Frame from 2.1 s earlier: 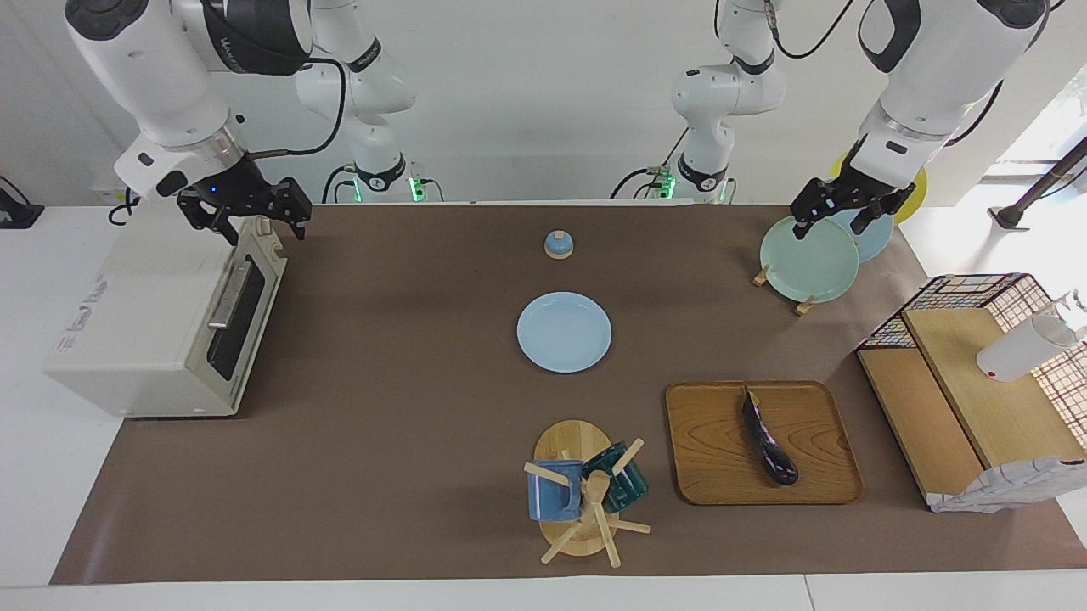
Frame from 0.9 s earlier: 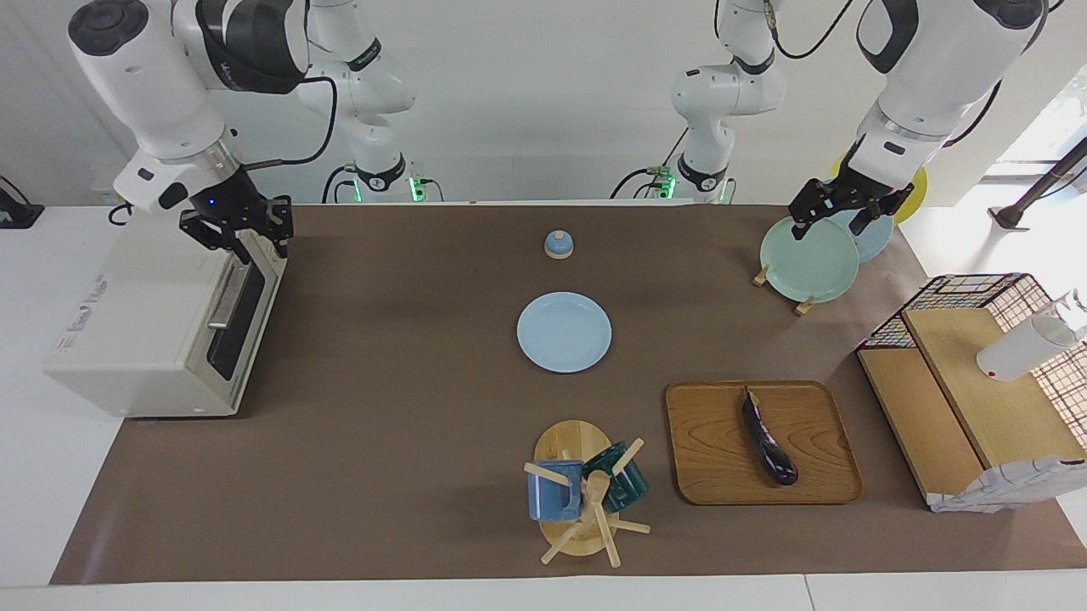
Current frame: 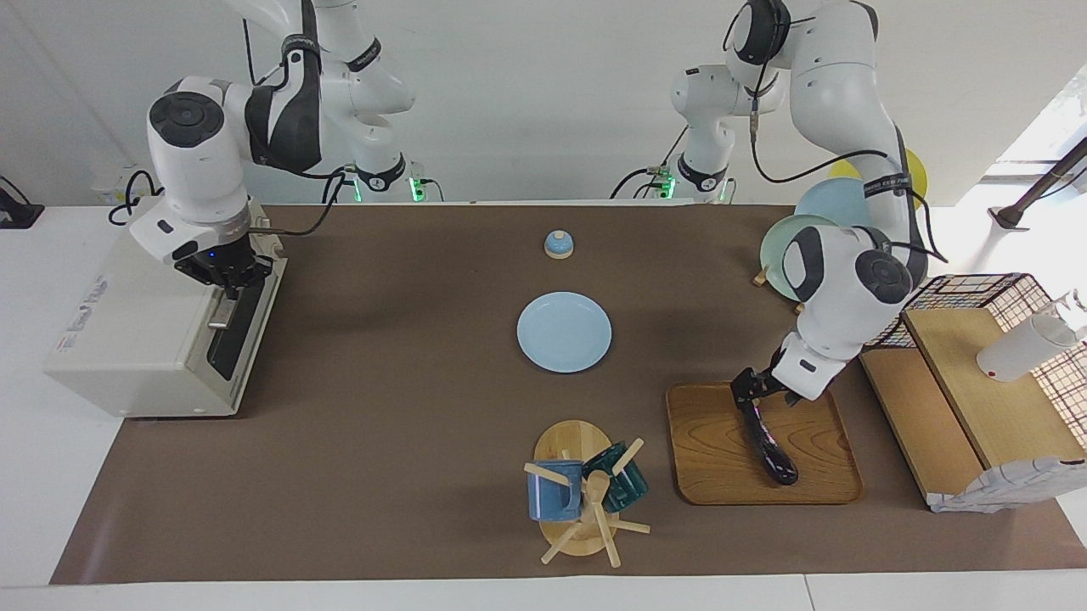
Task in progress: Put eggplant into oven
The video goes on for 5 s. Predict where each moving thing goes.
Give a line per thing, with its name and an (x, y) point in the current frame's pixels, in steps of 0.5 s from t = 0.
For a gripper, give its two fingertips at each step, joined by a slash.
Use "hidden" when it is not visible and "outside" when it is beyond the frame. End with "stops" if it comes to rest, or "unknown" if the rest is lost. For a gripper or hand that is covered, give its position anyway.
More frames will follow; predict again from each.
dark purple eggplant: (768, 441) (768, 441) (767, 444) (767, 417) (703, 351) (607, 313) (569, 321) (563, 330) stops
oven door with glass window: (243, 317) (243, 317) (246, 317) (269, 326) (292, 340) stops
robot's left gripper: (741, 409)/(788, 406) (734, 429)/(781, 428) (738, 431)/(764, 431) (746, 415)/(761, 415) (694, 318)/(709, 317) (576, 300)/(590, 300) (545, 314)/(558, 314) (548, 322)/(565, 322) (594, 315)/(640, 314) (699, 291)/(749, 290) (767, 254)/(818, 254)
robot's right gripper: (231, 291)/(232, 291) (232, 291)/(233, 291) (251, 296)/(251, 296) (313, 319)/(313, 319) (339, 338)/(340, 338) (354, 335)/(354, 335) (386, 330)/(395, 329) (403, 317)/(440, 312) (427, 312)/(477, 306) (549, 297)/(598, 291) (592, 325)/(637, 320)

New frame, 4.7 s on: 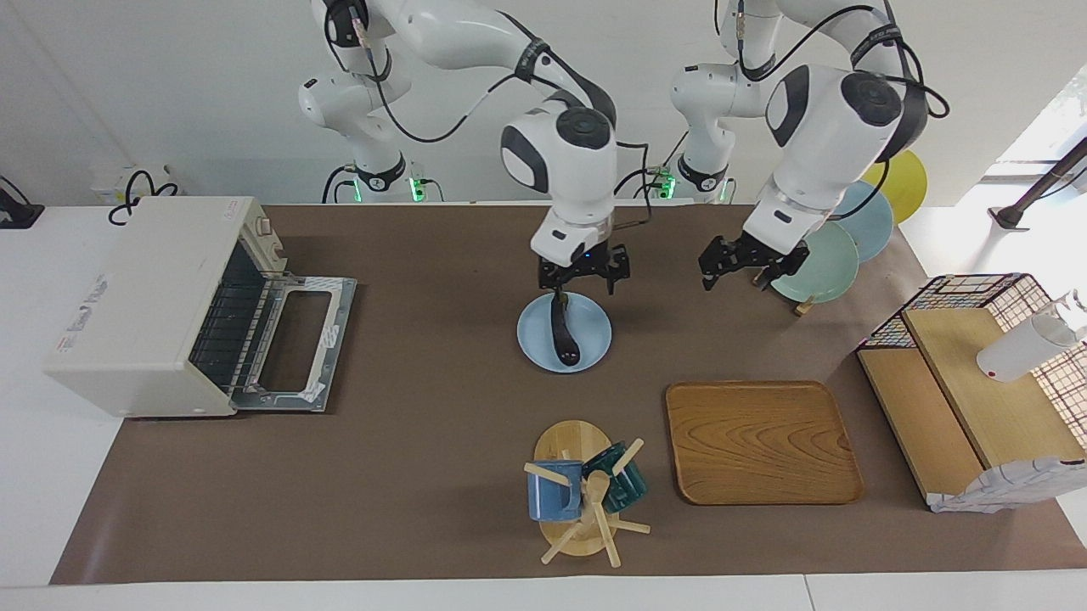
dark purple eggplant: (562, 331) (562, 331) (562, 331) (546, 327) (530, 323) (458, 331) (314, 325) (252, 318) (218, 324) stops
light blue plate: (564, 331) (564, 331) (564, 331) (552, 327) (540, 324) (479, 330) (336, 324) (275, 315) (240, 317) stops
robot's left gripper: (736, 277)/(786, 278) (769, 246)/(820, 246) (768, 241)/(821, 241) (790, 245)/(845, 244) (789, 250)/(844, 249) (791, 225)/(847, 223) (793, 227)/(848, 225) (799, 227)/(855, 225) (800, 228)/(855, 226) (801, 237)/(857, 235) (806, 235)/(862, 232)
robot's right gripper: (586, 308)/(633, 303) (590, 326)/(635, 321) (590, 321)/(622, 317) (591, 323)/(615, 319) (595, 315)/(597, 315) (527, 319)/(528, 319) (381, 306)/(382, 305) (322, 292)/(323, 292) (286, 298)/(287, 298) (292, 297)/(293, 297) (276, 296)/(311, 289)

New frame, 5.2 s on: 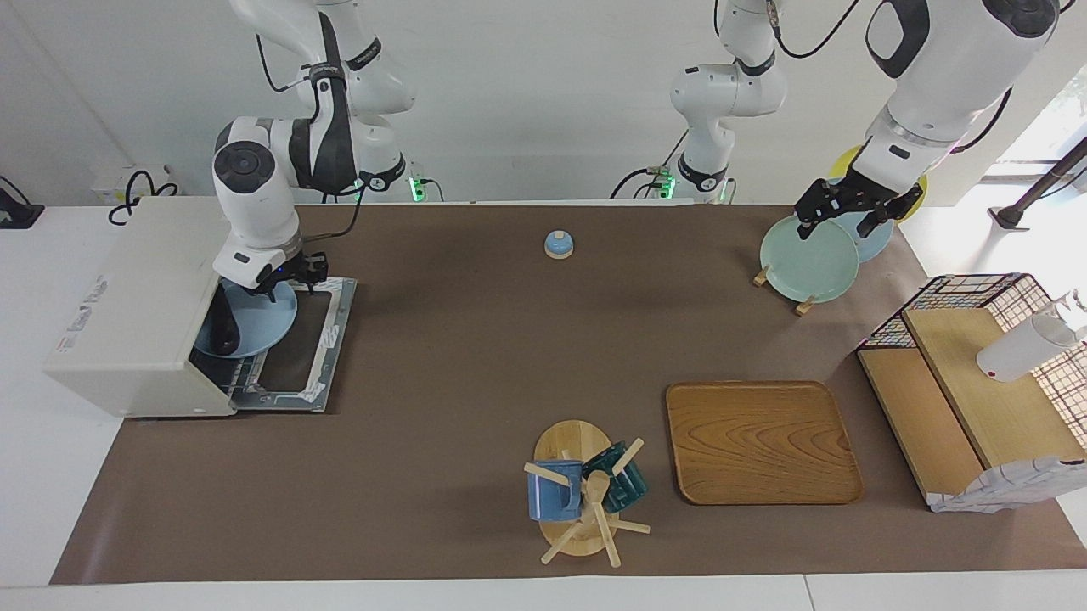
light blue plate: (245, 314) (245, 314) (245, 314) (245, 314) (241, 313) (227, 311) (210, 311) (200, 311) stops
oven door with glass window: (296, 345) (296, 345) (296, 345) (296, 345) (293, 342) (281, 333) (260, 322) (246, 317) stops
robot's right gripper: (302, 300)/(328, 295) (364, 326)/(365, 325) (359, 332)/(360, 332) (359, 331)/(359, 331) (349, 332)/(349, 332) (318, 313)/(318, 313) (271, 293)/(271, 293) (241, 286)/(242, 286) (255, 256)/(257, 256) (262, 254)/(303, 244) (252, 244)/(313, 232)

